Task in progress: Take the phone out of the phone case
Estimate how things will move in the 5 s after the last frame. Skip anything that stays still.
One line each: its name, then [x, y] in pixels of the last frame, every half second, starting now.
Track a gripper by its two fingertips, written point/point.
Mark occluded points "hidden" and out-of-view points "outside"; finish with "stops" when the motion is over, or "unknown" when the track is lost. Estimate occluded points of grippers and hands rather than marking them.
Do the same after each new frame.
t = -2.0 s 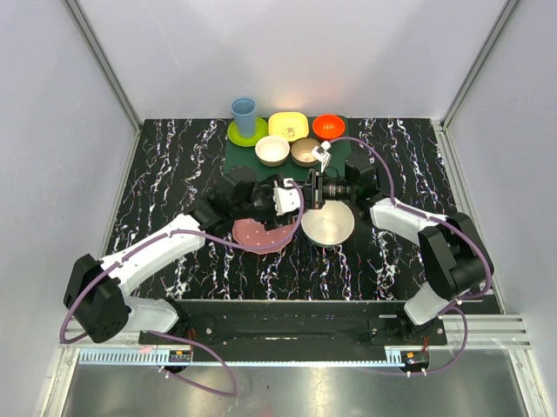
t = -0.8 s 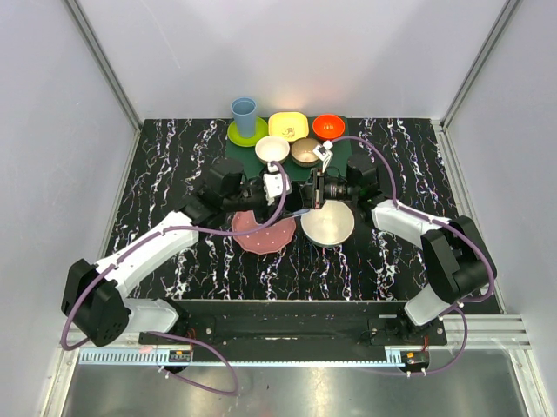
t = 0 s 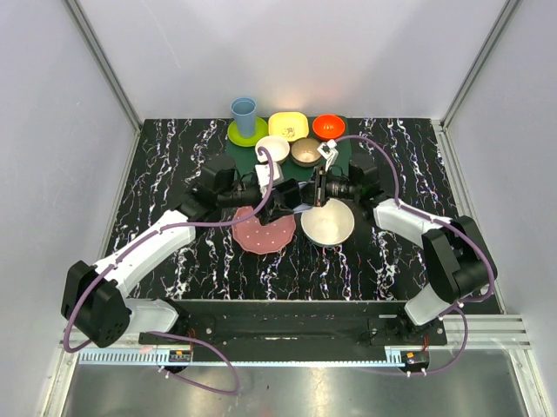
lavender phone case: [292, 198] [294, 193] [298, 183] stops
black phone: [280, 197] [274, 207] [227, 196] [196, 181] [185, 176] stops
robot's left gripper: [287, 187]/[294, 209] [282, 197]/[287, 221] [241, 188]/[246, 211] [202, 172]/[208, 193] [192, 165]/[195, 185] [189, 168]/[190, 187] [192, 167]/[192, 186] [192, 166]/[192, 185] [192, 161]/[192, 186] [193, 165]/[193, 190] [203, 157]/[206, 186]
robot's right gripper: [290, 199]/[291, 199] [295, 193]/[297, 192] [305, 182]/[306, 181] stops

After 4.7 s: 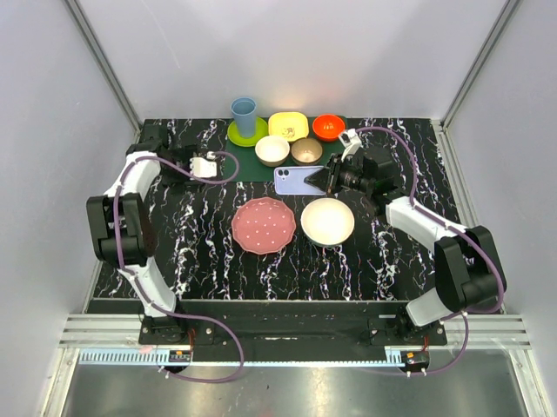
lavender phone case: [300, 181] [301, 180] [301, 180] [301, 180] [301, 180] [299, 182] [298, 183] [298, 183] [298, 183] [296, 185] [276, 185]
robot's left gripper: [192, 163]/[193, 190] [233, 162]/[235, 193] [281, 172]/[284, 205] [288, 167]/[292, 199] [288, 167]/[293, 199] [289, 163]/[294, 196] [291, 168]/[295, 200] [290, 169]/[294, 200] [291, 170]/[294, 198] [292, 174]/[294, 200] [278, 176]/[280, 201]
robot's right gripper: [306, 180]/[308, 180] [306, 179]/[308, 179] [305, 179]/[307, 179] [304, 179]/[306, 179] [304, 180]/[305, 180] [303, 183]/[305, 183] [301, 185]/[302, 185] stops

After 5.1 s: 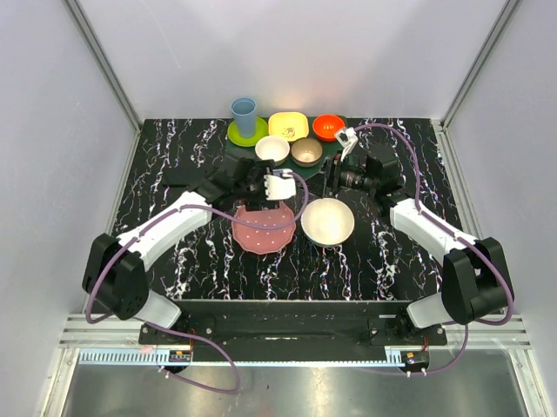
lavender phone case: [266, 184] hidden hidden hidden [178, 228] [178, 227] stops
robot's left gripper: [265, 173]/[268, 197] [223, 179]/[228, 203] [190, 202]/[194, 225] [182, 219]/[184, 240] [178, 218]/[179, 239] [177, 213]/[177, 237] [177, 210]/[176, 236] [175, 212]/[175, 238] [168, 193]/[176, 222] [176, 172]/[197, 198] [216, 178]/[235, 204]
robot's right gripper: [297, 186]/[307, 180] [298, 187]/[308, 180] [298, 187]/[308, 180] [298, 187]/[309, 180] [298, 187]/[309, 180] [299, 186]/[310, 179] [299, 186]/[310, 179] [305, 182]/[316, 174] [341, 146]/[365, 138] [381, 161]/[406, 162] [382, 176]/[407, 177]

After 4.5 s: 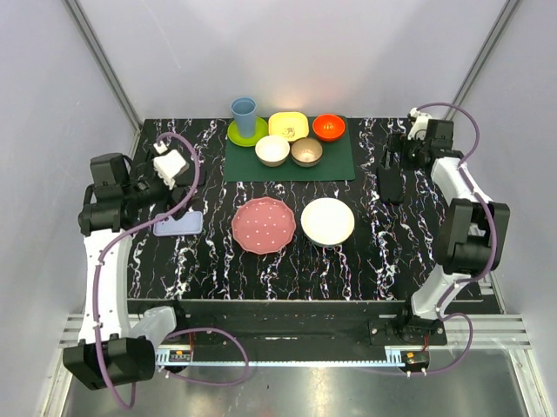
black phone in dark case: [390, 183] [389, 183] [388, 183] [387, 183] [387, 184] [386, 184] [389, 187] [390, 206] [385, 212] stops
robot's left gripper: [178, 172]/[199, 197] [216, 178]/[236, 204] [216, 179]/[237, 203] [217, 181]/[237, 205] [217, 181]/[238, 205] stops
robot's right gripper: [381, 162]/[406, 162] [382, 177]/[408, 178] [377, 185]/[402, 188] [371, 188]/[395, 190] [376, 153]/[403, 152] [374, 164]/[400, 162] [385, 172]/[412, 170] [399, 195]/[427, 192] [396, 193]/[424, 187] [381, 205]/[402, 194] [380, 212]/[399, 200]

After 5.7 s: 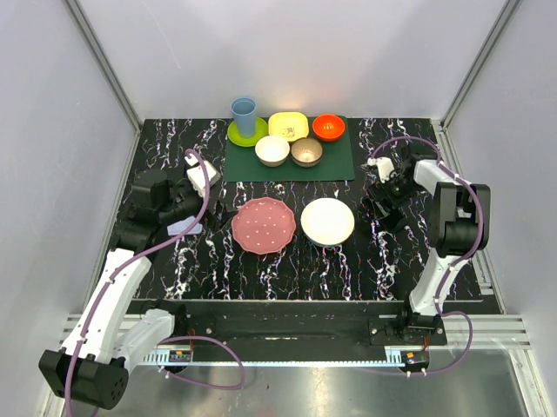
black phone in dark case: [385, 212] [385, 212] [385, 212] [385, 211] [387, 190] [341, 187] [312, 189] [297, 190] [289, 187] [285, 185] [285, 184]
robot's left gripper: [218, 186]/[238, 210] [218, 186]/[238, 209] [218, 186]/[238, 209] [217, 184]/[238, 207] [222, 177]/[241, 200] [237, 165]/[254, 191] [258, 165]/[271, 188] [272, 169]/[284, 185] [280, 174]/[292, 189] [285, 181]/[293, 193] [287, 186]/[294, 195]
robot's right gripper: [377, 218]/[396, 206] [377, 219]/[396, 206] [378, 218]/[394, 207] [379, 218]/[397, 207] [379, 196]/[399, 183] [335, 194]/[351, 172] [312, 190]/[326, 165] [302, 197]/[313, 172] [295, 199]/[306, 173] [292, 199]/[302, 173] [292, 196]/[302, 171]

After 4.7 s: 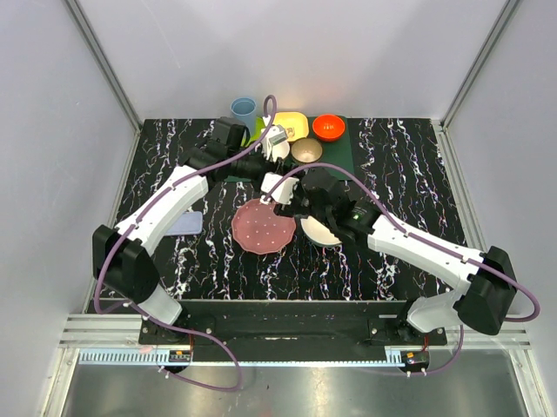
black phone in dark case: [285, 184] [285, 184] [285, 184] [285, 184] [285, 184] [285, 184] [285, 184] [283, 178] [277, 166] [274, 167] [274, 170]
robot's left gripper: [286, 184]/[294, 196] [287, 186]/[293, 195] [288, 188]/[291, 192] [287, 186]/[293, 195] [287, 185]/[293, 194] [289, 188]/[291, 191] [290, 190]/[291, 192] [281, 184]/[282, 185] [266, 169]/[267, 171] [273, 178]/[273, 180] [272, 177]/[272, 179]
robot's right gripper: [292, 197]/[302, 172] [291, 196]/[302, 170] [291, 196]/[301, 171] [291, 197]/[301, 171] [291, 197]/[301, 172] [291, 198]/[301, 172] [292, 199]/[302, 173] [297, 196]/[313, 161] [313, 179]/[330, 152] [299, 190]/[303, 172] [299, 188]/[299, 173]

